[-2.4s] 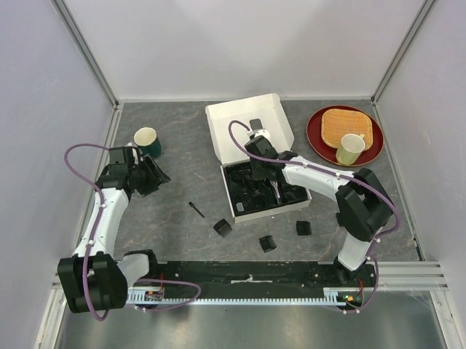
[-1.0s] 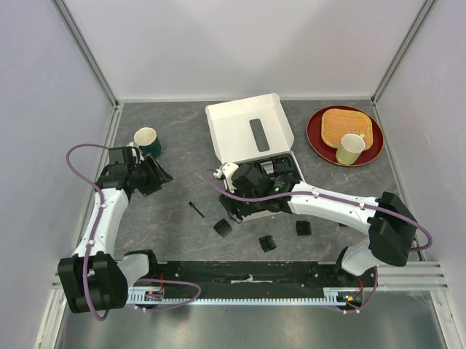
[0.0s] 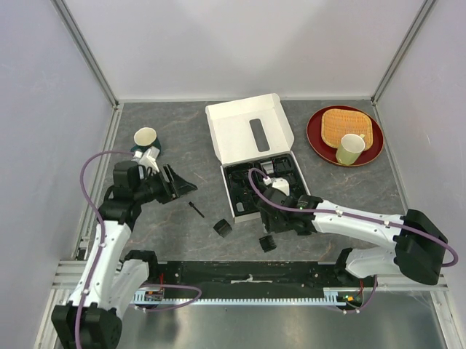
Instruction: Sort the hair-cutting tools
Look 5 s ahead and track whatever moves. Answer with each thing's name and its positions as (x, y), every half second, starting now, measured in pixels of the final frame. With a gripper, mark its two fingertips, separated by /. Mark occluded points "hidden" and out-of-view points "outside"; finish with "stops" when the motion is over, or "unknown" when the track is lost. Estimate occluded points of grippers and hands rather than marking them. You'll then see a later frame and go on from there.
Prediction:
robot's left gripper: (187, 190)/(196, 187) (185, 202)/(195, 196) (176, 195)/(186, 187) (170, 193)/(180, 184) (171, 191)/(180, 183) (172, 191)/(181, 183) (173, 194)/(182, 186) stops
robot's right gripper: (265, 228)/(281, 225) (228, 232)/(243, 222) (212, 233)/(228, 220) (212, 234)/(227, 221) (216, 231)/(226, 223) (214, 205)/(226, 199) (252, 188)/(264, 185) (255, 191)/(268, 188) (254, 196)/(266, 193) (252, 197)/(267, 194) (255, 194)/(263, 192)

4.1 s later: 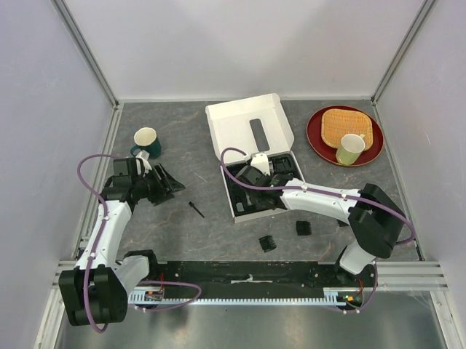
robot's left gripper: (174, 194)/(183, 187) (174, 194)/(183, 187) (174, 194)/(183, 187) (174, 194)/(183, 187) (172, 194)/(182, 187) (157, 197)/(168, 189) (149, 202)/(160, 192) (142, 203)/(154, 193) (140, 203)/(152, 193) (138, 203)/(150, 193) (135, 201)/(147, 190)
robot's right gripper: (254, 196)/(266, 193) (251, 197)/(268, 194) (256, 194)/(262, 193) (256, 196)/(260, 195) (240, 195)/(257, 189) (196, 205)/(207, 196) (198, 215)/(205, 208) (198, 215)/(204, 210) (195, 213)/(199, 210) (200, 214)/(202, 213) (204, 214)/(204, 214)

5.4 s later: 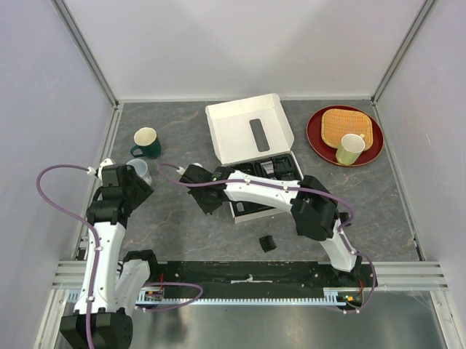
robot's left gripper: (136, 199)/(148, 188) (143, 197)/(155, 187) (149, 196)/(161, 186) stops
robot's right gripper: (210, 210)/(210, 210) (218, 195)/(218, 195) (240, 193)/(240, 193) (247, 199)/(247, 199) (249, 202)/(249, 202) (249, 204)/(249, 204) (250, 205)/(250, 205) (249, 205)/(251, 205) (249, 201)/(249, 201) stops

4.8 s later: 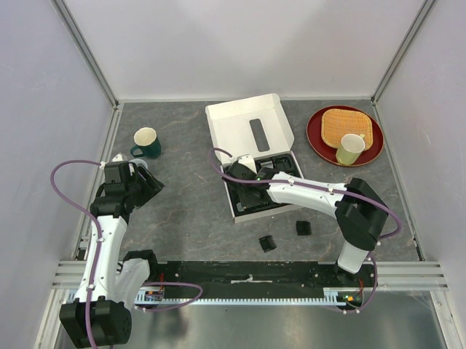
black comb guard: (267, 244) (267, 244) (267, 244) (267, 244) (267, 244) (267, 243) (269, 242) (270, 241) (275, 220) (282, 198) (285, 189)
robot's left gripper: (151, 195)/(162, 185) (159, 193)/(174, 183) (198, 202)/(211, 199) (228, 234)/(240, 231) (249, 238)/(257, 235) (258, 248)/(263, 245) (267, 242)/(270, 240) (272, 238)/(272, 238) (279, 227)/(279, 227) (286, 188)/(286, 188) (295, 189)/(295, 189)
robot's right gripper: (250, 201)/(250, 201) (254, 193)/(267, 191) (275, 216)/(292, 214) (276, 230)/(283, 230) (280, 238)/(285, 238) (278, 241)/(282, 241) (275, 242)/(279, 242) (278, 241)/(284, 240) (277, 204)/(294, 203) (295, 190)/(313, 190) (299, 193)/(318, 192)

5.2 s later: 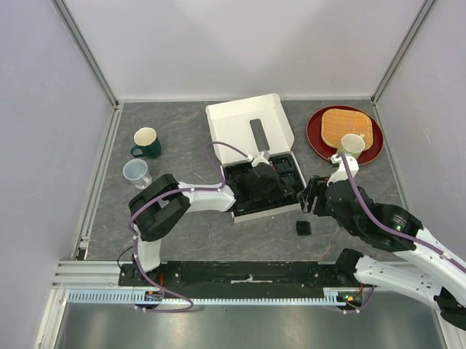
robot's left gripper: (293, 190)/(293, 190) (297, 187)/(297, 187) (294, 191)/(294, 191) (297, 191)/(297, 191) (287, 195)/(294, 191) (277, 193)/(282, 191) (262, 194)/(266, 192) (263, 195)/(267, 193) (262, 188)/(268, 185) (234, 188)/(242, 186) (236, 196)/(244, 194)
robot's right gripper: (297, 195)/(316, 194) (294, 195)/(313, 194) (294, 195)/(314, 194) (295, 195)/(314, 195) (293, 196)/(313, 195) (296, 189)/(301, 189) (296, 186)/(297, 186) (295, 188)/(295, 188) (296, 176)/(305, 176) (319, 188)/(328, 190) (303, 197)/(310, 198)

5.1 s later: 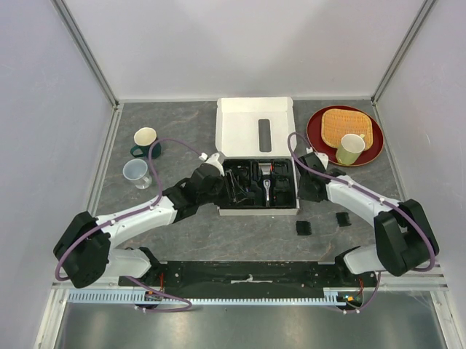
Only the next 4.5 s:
black comb guard: (304, 228) (304, 228) (304, 228) (301, 229) (299, 229) (296, 229) (290, 230) (285, 230) stops
robot's left gripper: (239, 197)/(247, 195) (267, 221)/(274, 221) (286, 225)/(293, 223) (291, 230)/(298, 227) (288, 237)/(296, 236) (282, 238)/(291, 236) (279, 235)/(289, 232) (272, 232)/(278, 229) (278, 233)/(281, 231) (282, 230)/(282, 230)
robot's right gripper: (302, 197)/(309, 198) (309, 207)/(320, 209) (305, 221)/(314, 224) (300, 222)/(307, 226) (298, 222)/(305, 226) (295, 229)/(302, 232) (292, 228)/(297, 231) (286, 229)/(290, 230) (283, 231)/(287, 232) (284, 224)/(297, 228)

